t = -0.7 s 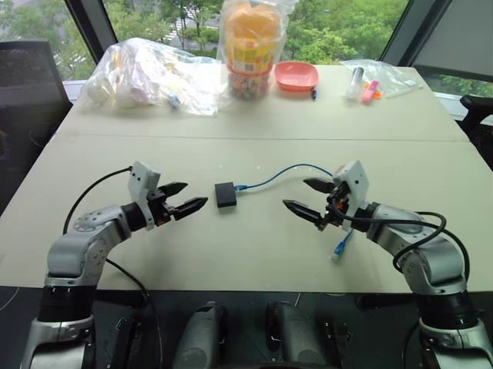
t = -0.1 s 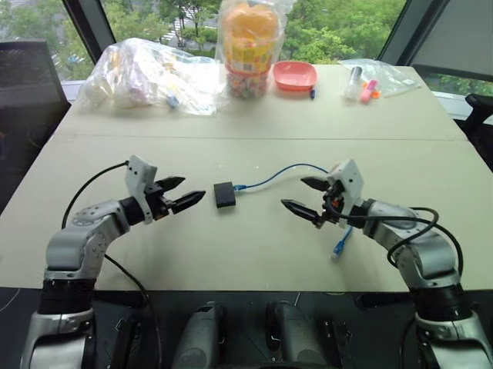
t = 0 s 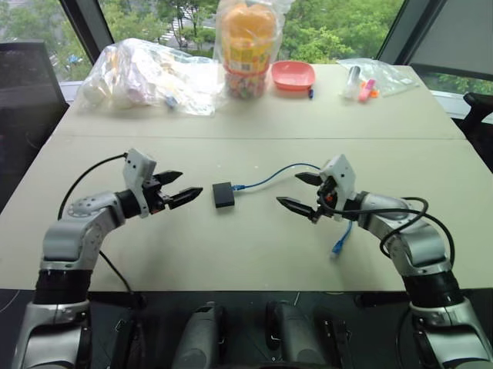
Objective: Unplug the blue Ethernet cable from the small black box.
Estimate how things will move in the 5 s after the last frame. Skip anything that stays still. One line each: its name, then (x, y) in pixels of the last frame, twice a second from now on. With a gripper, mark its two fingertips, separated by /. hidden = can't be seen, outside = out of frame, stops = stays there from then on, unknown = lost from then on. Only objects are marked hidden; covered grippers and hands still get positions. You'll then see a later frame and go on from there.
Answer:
small black box: (224, 194) (226, 188) (227, 182) (233, 151) (234, 146) (236, 142) (236, 134) (239, 136) (240, 137) (236, 139) (232, 141)
blue Ethernet cable: (312, 192) (314, 191) (315, 189) (319, 177) (319, 175) (317, 170) (316, 164) (319, 166) stops
left gripper: (183, 173)/(203, 188) (178, 180)/(197, 197) (173, 187)/(190, 205) (208, 151)/(218, 162) (227, 141)/(231, 147) (234, 136)/(234, 140) (235, 130)/(235, 134) (238, 131)/(238, 135) (239, 132)/(238, 136) (235, 135)/(235, 138) (232, 138)/(231, 141)
right gripper: (294, 175)/(276, 198) (272, 175)/(262, 189) (250, 175)/(248, 180) (253, 143)/(253, 147) (256, 133)/(253, 146) (269, 136)/(258, 151) (274, 136)/(259, 142) (255, 124)/(250, 124) (251, 125)/(246, 123) (255, 126)/(251, 126) (258, 128)/(255, 130)

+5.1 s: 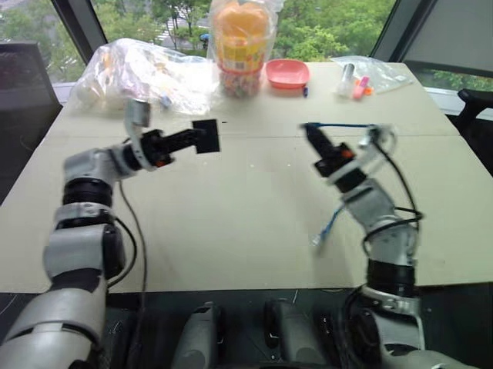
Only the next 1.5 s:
small black box: (206, 136) (226, 143) (246, 150) (260, 156)
blue Ethernet cable: (352, 163) (359, 169) (367, 175) (373, 180)
left gripper: (206, 132)/(206, 136) (225, 139)/(227, 145) (245, 145)/(249, 153) (255, 151)/(272, 162)
right gripper: (307, 124)/(304, 125) (308, 139)/(299, 141) (308, 155)/(293, 156) (311, 164)/(290, 165)

